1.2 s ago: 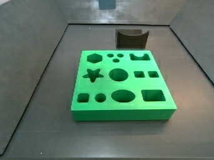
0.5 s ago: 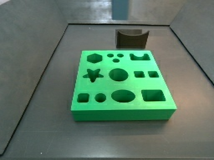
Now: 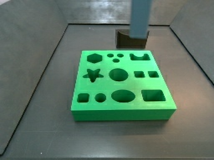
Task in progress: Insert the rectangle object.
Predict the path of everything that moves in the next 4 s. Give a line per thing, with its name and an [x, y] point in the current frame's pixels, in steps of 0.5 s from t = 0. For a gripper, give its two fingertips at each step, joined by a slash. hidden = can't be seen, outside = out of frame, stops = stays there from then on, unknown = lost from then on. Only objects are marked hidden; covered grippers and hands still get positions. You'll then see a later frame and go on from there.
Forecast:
blue rectangular peg: [140, 16] [157, 28] [158, 46] [156, 56] [155, 66] [157, 72] [161, 74] [161, 81] [160, 87]
robot gripper: outside [170, 28]/[145, 24] [170, 47]/[146, 41] [163, 61]/[148, 52] [156, 75]/[151, 62] [157, 83]/[155, 69] [161, 84]/[158, 71] [160, 89]/[157, 77] [159, 95]/[156, 82]

